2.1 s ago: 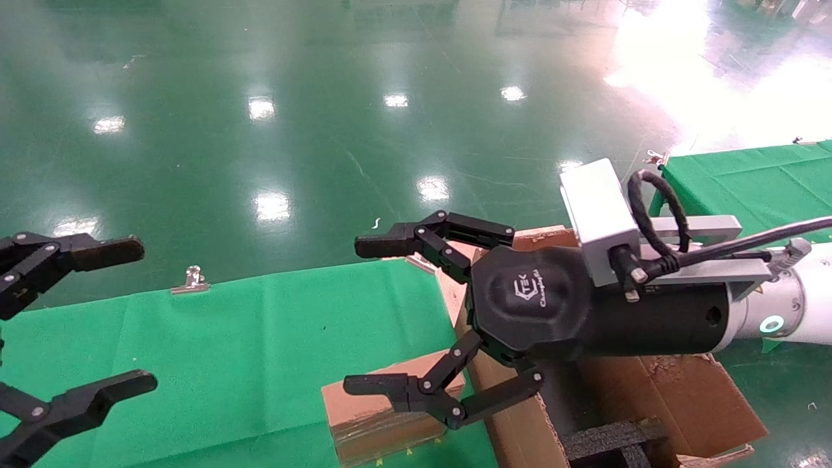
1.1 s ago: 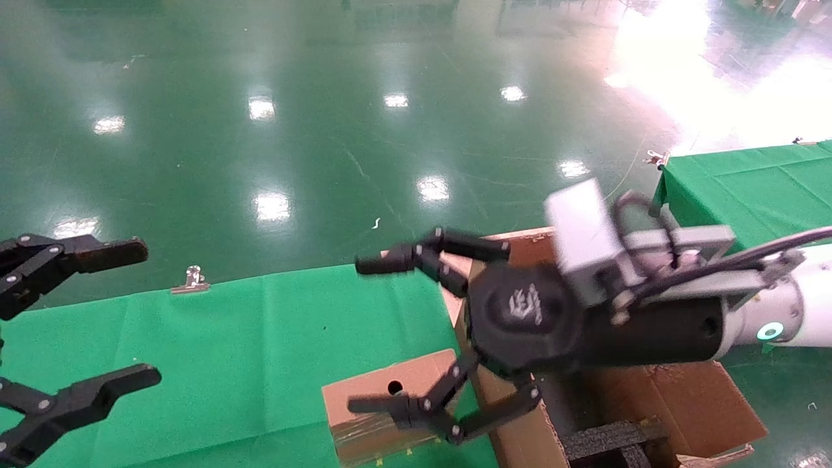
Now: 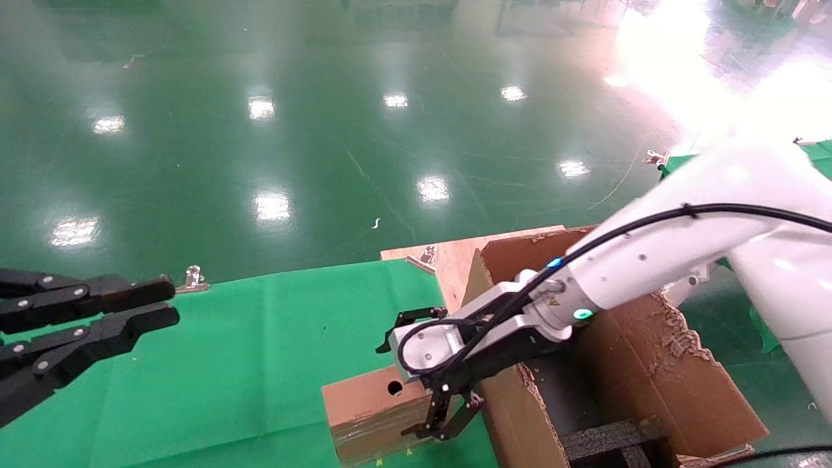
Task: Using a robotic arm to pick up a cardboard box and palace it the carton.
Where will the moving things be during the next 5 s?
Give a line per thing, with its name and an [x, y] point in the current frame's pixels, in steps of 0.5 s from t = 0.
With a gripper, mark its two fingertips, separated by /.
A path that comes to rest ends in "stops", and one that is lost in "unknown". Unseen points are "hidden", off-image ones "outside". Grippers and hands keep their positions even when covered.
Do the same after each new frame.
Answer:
small brown cardboard box: [391, 408] [391, 408] [391, 408] [389, 398] [383, 373] [410, 256] [478, 216] [606, 236] [637, 268] [634, 282] [659, 301]
robot's left gripper: [69, 343]/[65, 311] [69, 330]/[69, 322] [69, 336]/[67, 316] [63, 362]/[57, 297] [44, 394]/[36, 279] [34, 405]/[27, 274] stops
robot's right gripper: [407, 426]/[387, 362] [417, 417]/[391, 359] [414, 415]/[390, 362] [407, 408]/[391, 372] [401, 367]/[395, 351] [430, 258]/[425, 244] [509, 222]/[505, 209] [629, 247]/[627, 234] [657, 270]/[657, 259] [657, 281]/[660, 272] [675, 291]/[681, 287]

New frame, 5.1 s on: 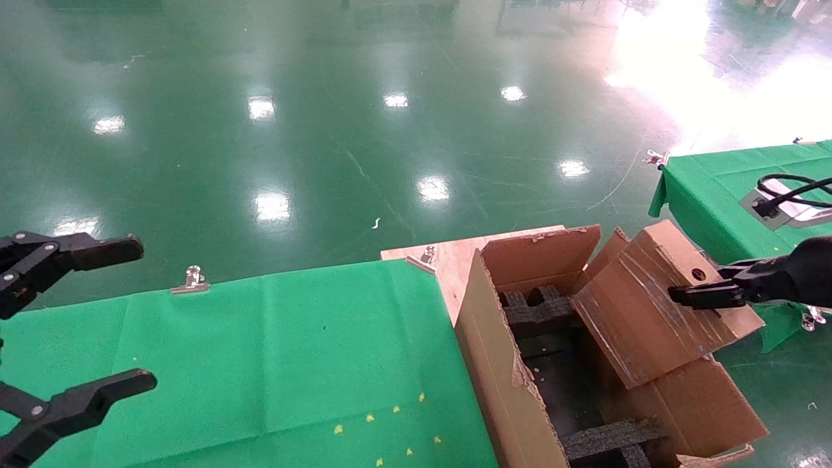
small brown cardboard box: [664, 304] [670, 318] [664, 334] [648, 345] [634, 349] [623, 353] [616, 358] [613, 360] [608, 365] [602, 373] [597, 380]
robot's right gripper: [675, 290]/[681, 286] [679, 299]/[686, 296] [675, 320]/[682, 317] [653, 327]/[660, 325] [628, 332]/[635, 330] [618, 341]/[624, 339] [611, 353]/[617, 351] [608, 355]/[614, 352] [607, 352]/[621, 347] [601, 330]/[628, 320] [565, 259]/[599, 246]

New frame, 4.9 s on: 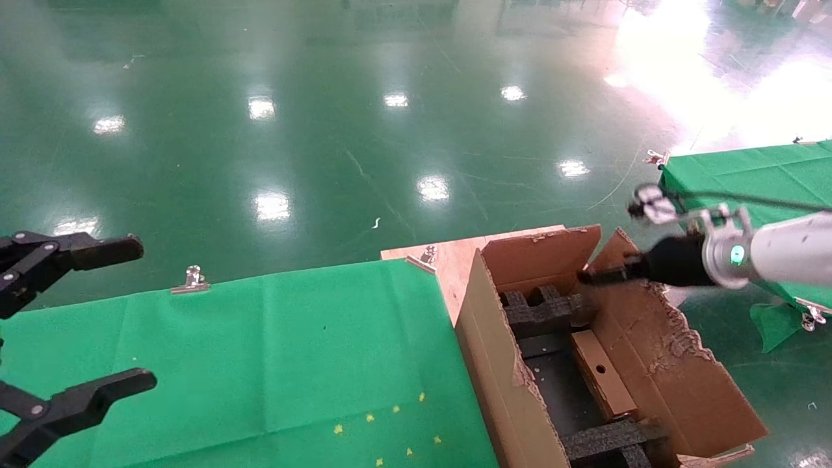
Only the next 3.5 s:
robot's right gripper: [577, 274]/[611, 261] [526, 227]/[559, 212] [506, 232]/[538, 214] [445, 251]/[472, 223] [394, 277]/[416, 231] [363, 317]/[377, 241] [357, 372]/[363, 260] [358, 375]/[363, 261]

